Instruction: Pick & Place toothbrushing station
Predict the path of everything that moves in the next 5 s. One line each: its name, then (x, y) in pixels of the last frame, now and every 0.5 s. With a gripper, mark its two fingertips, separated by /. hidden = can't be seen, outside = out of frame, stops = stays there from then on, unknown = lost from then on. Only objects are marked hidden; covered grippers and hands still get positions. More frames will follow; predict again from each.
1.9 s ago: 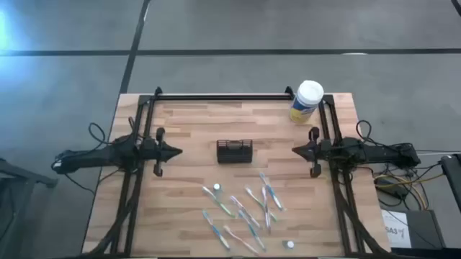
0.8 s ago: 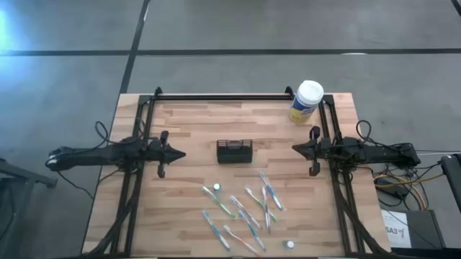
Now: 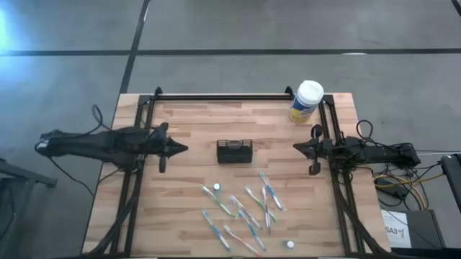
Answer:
robot's left gripper: (191, 150)/(191, 150) (205, 161)/(205, 161) (217, 170)/(219, 173) (212, 175)/(218, 185) (213, 183)/(219, 193) (214, 182)/(220, 192) (216, 182)/(221, 191) (215, 182)/(221, 191) (217, 184)/(220, 189) (217, 184)/(219, 189) (220, 175)/(220, 180)

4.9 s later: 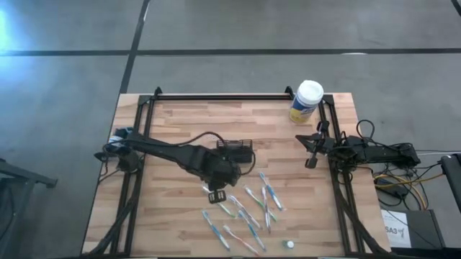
teal toothpaste tube with white cap: hidden hidden (188, 167) (191, 162) (214, 149) (231, 145) (237, 147) (237, 150) hidden hidden hidden
robot's left gripper: (221, 177)/(221, 182) (203, 165)/(203, 171) (182, 163)/(182, 167) (182, 158)/(182, 162) (202, 137)/(203, 142) (230, 140)/(229, 145) (230, 142)/(229, 147) (231, 144)/(230, 149) (232, 147)/(231, 152) stops

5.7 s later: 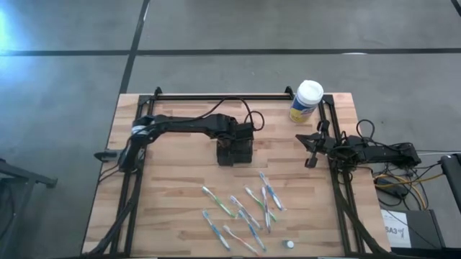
robot's left gripper: (232, 146)/(231, 151) (231, 147)/(230, 152) (231, 146)/(230, 154) (235, 144)/(234, 152) (219, 134)/(219, 135) (202, 140)/(202, 140) (213, 144)/(213, 144) (215, 144)/(215, 145) (216, 146)/(216, 146) (217, 150)/(217, 150) (219, 155)/(219, 155)
robot's right gripper: (295, 136)/(295, 136) (295, 136)/(296, 136) (295, 136)/(296, 136) (295, 136)/(295, 136) (295, 136)/(295, 136) (294, 145)/(294, 145) (280, 156)/(280, 156) (260, 173)/(260, 173) (243, 177)/(243, 177) (245, 168)/(246, 168) (247, 164)/(248, 164)

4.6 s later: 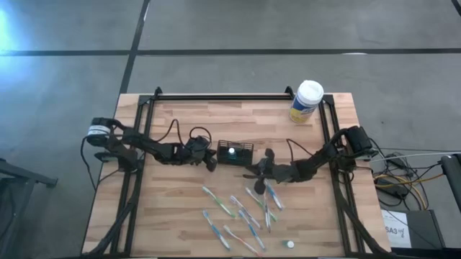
robot's left gripper: (217, 152)/(217, 152) (220, 155)/(220, 156) (221, 158)/(221, 158) (222, 160)/(222, 160) (218, 157)/(218, 157) (213, 162)/(213, 162) (218, 179)/(218, 179) (222, 177)/(222, 177) (223, 172)/(223, 172) stops
robot's right gripper: (246, 167)/(246, 167) (248, 163)/(248, 163) (248, 163)/(248, 163) (248, 163)/(248, 163) (248, 164)/(248, 164) (259, 172)/(259, 172) (271, 148)/(271, 148) (257, 143)/(257, 143) (250, 146)/(250, 146) (251, 150)/(251, 150) (254, 151)/(254, 151)

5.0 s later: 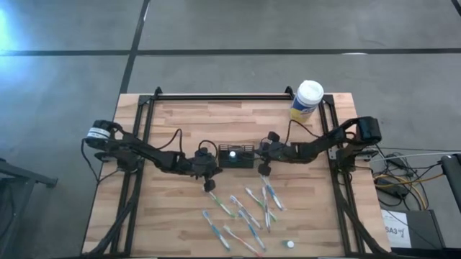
robot's left gripper: (223, 171)/(224, 171) (219, 173)/(219, 173) (196, 162)/(196, 162) stops
robot's right gripper: (254, 151)/(254, 151) (265, 146)/(265, 146) (275, 164)/(275, 164) (292, 194)/(292, 194) (290, 235)/(293, 228) (284, 249)/(290, 238) (289, 250)/(297, 241) (290, 251)/(298, 242) (289, 252)/(296, 243) (287, 251)/(294, 242) (288, 250)/(292, 245)

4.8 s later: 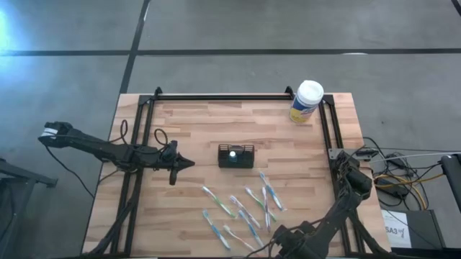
robot's left gripper: (194, 163)/(194, 163) (194, 163)/(194, 163) (194, 163)/(194, 163) (194, 157)/(194, 158) stops
robot's right gripper: (288, 250)/(293, 243) (288, 248)/(291, 244) (290, 231)/(292, 227) (272, 167)/(273, 162) (254, 148)/(254, 143) (245, 157)/(243, 153) (242, 152)/(240, 148) (241, 155)/(239, 151) (241, 159)/(240, 155) stops

